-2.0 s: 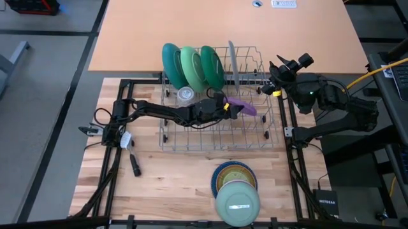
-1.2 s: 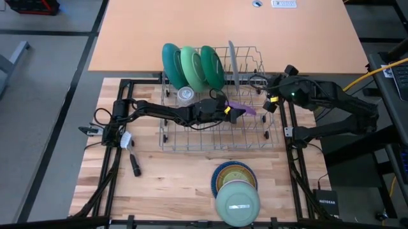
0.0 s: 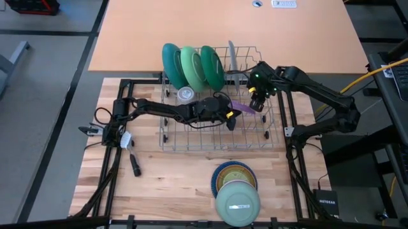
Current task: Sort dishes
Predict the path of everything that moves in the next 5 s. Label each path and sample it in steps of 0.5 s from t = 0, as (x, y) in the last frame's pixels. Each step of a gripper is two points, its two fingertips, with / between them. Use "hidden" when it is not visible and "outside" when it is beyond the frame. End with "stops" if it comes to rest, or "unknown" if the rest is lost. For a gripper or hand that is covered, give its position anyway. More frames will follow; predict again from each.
purple plate: (237, 107) (237, 107) (237, 107) (238, 107) (239, 106) (238, 106) (237, 108) (236, 109) (233, 113) stops
robot's left gripper: (241, 112)/(241, 112) (240, 110)/(241, 110) (240, 110)/(240, 110) (240, 109)/(240, 109) (239, 104)/(239, 104) (240, 100)/(240, 100) (241, 105)/(241, 105) (242, 119)/(242, 119) (242, 119)/(242, 122) (238, 119)/(239, 126) (228, 118)/(228, 123)
robot's right gripper: (252, 98)/(254, 93) (250, 102)/(252, 97) (245, 104)/(247, 99) (249, 107)/(251, 102) (248, 107)/(251, 103) (248, 104)/(250, 100) (248, 101)/(250, 96) (250, 104)/(252, 100) stops

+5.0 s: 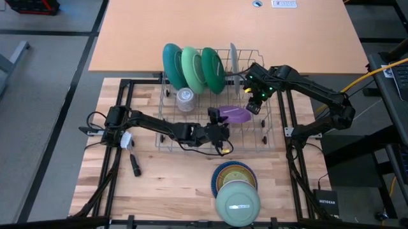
purple plate: (231, 114) (230, 114) (237, 116) (238, 114) (239, 112) (239, 117) (240, 121) (244, 121) stops
robot's left gripper: (228, 118)/(228, 123) (227, 113)/(227, 116) (230, 109)/(230, 110) (234, 104)/(234, 105) (239, 111)/(238, 112) (239, 120)/(239, 120) (238, 121)/(237, 122) (239, 120)/(235, 121) (227, 111)/(227, 114) (222, 112)/(224, 116) (222, 140)/(226, 146)
robot's right gripper: (250, 105)/(252, 100) (250, 104)/(252, 100) (248, 92)/(251, 87) (256, 80)/(259, 74) (262, 81)/(265, 75) (262, 81)/(265, 75) (262, 81)/(265, 75) (262, 81)/(265, 76) (262, 81)/(265, 76) (272, 102)/(273, 97) (257, 140)/(256, 133)

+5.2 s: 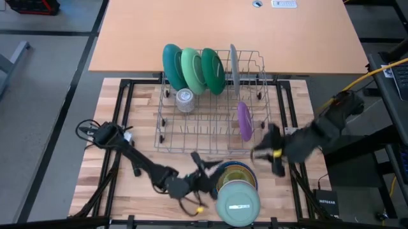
pale mint plate: (238, 204) (238, 204) (238, 200) (238, 196) (237, 191) (237, 190) (237, 191) (237, 191) (236, 189) (234, 186) (234, 186)
pink plate: (238, 201) (238, 201) (238, 198) (238, 195) (237, 189) (237, 189) (237, 190) (237, 190) hidden hidden hidden
robot's left gripper: (224, 161)/(226, 167) (215, 197)/(214, 204) (214, 196)/(213, 203) (215, 196)/(213, 202) (214, 190)/(211, 194) (218, 184)/(213, 188) (221, 184)/(215, 188) stops
robot's right gripper: (255, 159)/(254, 152) (252, 198)/(252, 190) (245, 205)/(246, 198) (238, 193)/(240, 186) (236, 187)/(238, 181) (235, 188)/(237, 182) (235, 188)/(237, 182) (234, 187)/(236, 181) (232, 184)/(234, 178) (228, 182)/(231, 177) (232, 181)/(234, 175)

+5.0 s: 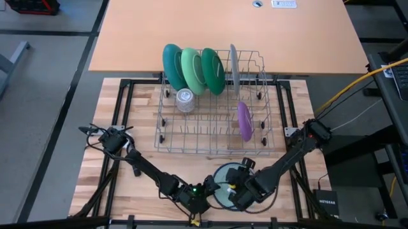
pale mint plate: (234, 186) (234, 186) (234, 186) (234, 186) (234, 186) (232, 185) (230, 184) (227, 183) (223, 182) (221, 182) (220, 181)
robot's left gripper: (221, 186)/(216, 191) (219, 178)/(217, 185) (219, 171)/(218, 178) (219, 169)/(218, 176) (219, 169)/(218, 176) (219, 169)/(218, 176) (219, 168)/(218, 175) (217, 166)/(216, 172) (213, 167)/(212, 173) (210, 168)/(210, 174) (206, 175)/(208, 182)
robot's right gripper: (232, 181)/(234, 175) (251, 193)/(253, 187) (259, 192)/(261, 186) (257, 190)/(259, 184) (253, 190)/(255, 184) (250, 192)/(252, 185) (245, 189)/(248, 183) (240, 183)/(243, 177) (230, 177)/(233, 171) (221, 177)/(224, 171) (220, 177)/(223, 171)

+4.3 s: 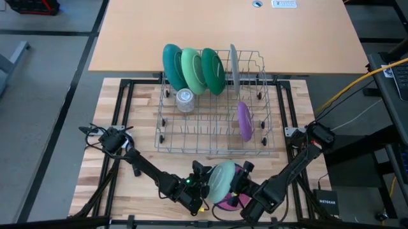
robot's left gripper: (212, 167)/(211, 173) (208, 173)/(209, 179) (204, 179)/(207, 187) (202, 188)/(206, 196) (206, 192)/(209, 200) (207, 192)/(209, 201) (208, 188)/(211, 197) stops

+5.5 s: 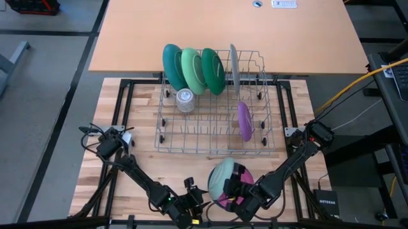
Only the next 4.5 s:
pale mint plate: (222, 179) (223, 176) (224, 173) (226, 168) stops
robot's left gripper: (209, 193)/(211, 201) (208, 193)/(210, 202) (209, 191)/(212, 200) (211, 183)/(214, 191) (211, 183)/(214, 191) (211, 183)/(214, 191) (201, 180)/(206, 187) (207, 173)/(212, 179) (209, 167)/(214, 173) (211, 169)/(213, 172)

